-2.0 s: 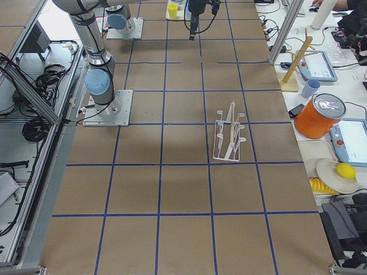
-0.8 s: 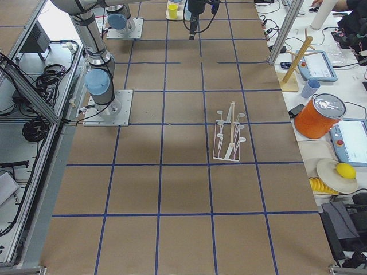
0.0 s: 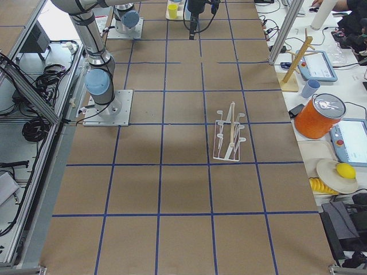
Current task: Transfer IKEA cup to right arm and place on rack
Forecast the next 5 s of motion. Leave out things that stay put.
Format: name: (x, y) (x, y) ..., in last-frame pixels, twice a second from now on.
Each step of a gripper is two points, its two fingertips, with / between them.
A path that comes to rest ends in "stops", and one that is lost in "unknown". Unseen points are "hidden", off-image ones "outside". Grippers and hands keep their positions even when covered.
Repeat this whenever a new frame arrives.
robot's left gripper: outside outside outside/(173, 5) (177, 2)/(173, 7) (177, 3)/(173, 8) (177, 7)/(173, 11) (176, 9)/(174, 10) (178, 5)/(178, 5) outside outside outside
robot's right gripper: (193, 28)/(191, 39) (193, 28)/(191, 39) (193, 28)/(191, 39) (193, 23)/(191, 36) (198, 17)/(194, 32) (201, 13)/(193, 30) (203, 9)/(195, 25) (205, 4)/(196, 20) (208, 2)/(197, 17) outside/(195, 9) outside/(191, 3)

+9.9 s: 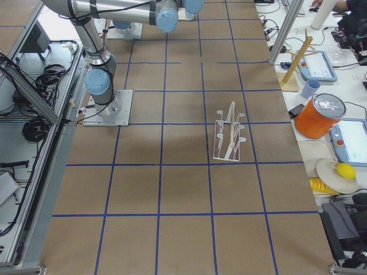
yellow plastic cup: hidden hidden hidden hidden hidden hidden hidden (198, 47) (209, 51) (225, 60) (241, 71)
robot's right gripper: outside outside outside outside outside outside (210, 14)/(198, 22) (202, 34)/(194, 43) (210, 44)/(207, 55) (229, 49)/(227, 60) (242, 63)/(241, 74)

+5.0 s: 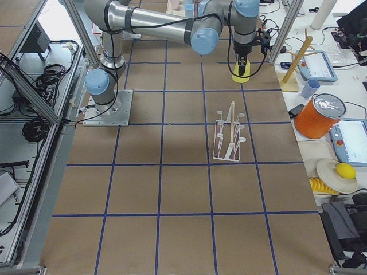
yellow plastic cup: (241, 72) (248, 88) (251, 98) (251, 105) (249, 109) (247, 111) (245, 113) (244, 115) (243, 116) stops
robot's right gripper: (243, 63)/(242, 75) (251, 78)/(251, 89) (252, 92)/(253, 104) (252, 98)/(253, 110) (251, 101)/(252, 113) (249, 102)/(250, 114) (248, 104)/(249, 116) (247, 106)/(248, 118) (246, 108)/(247, 119) stops

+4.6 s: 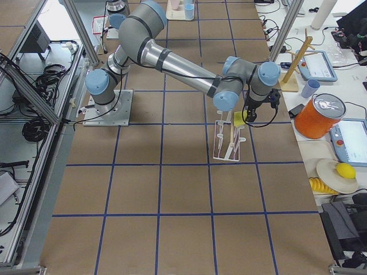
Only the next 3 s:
robot's right gripper: (246, 106)/(247, 120) (248, 104)/(249, 119) (244, 74)/(243, 90) (227, 41)/(226, 56) (203, 31)/(201, 43) (190, 34)/(189, 46) (185, 38)/(184, 49)

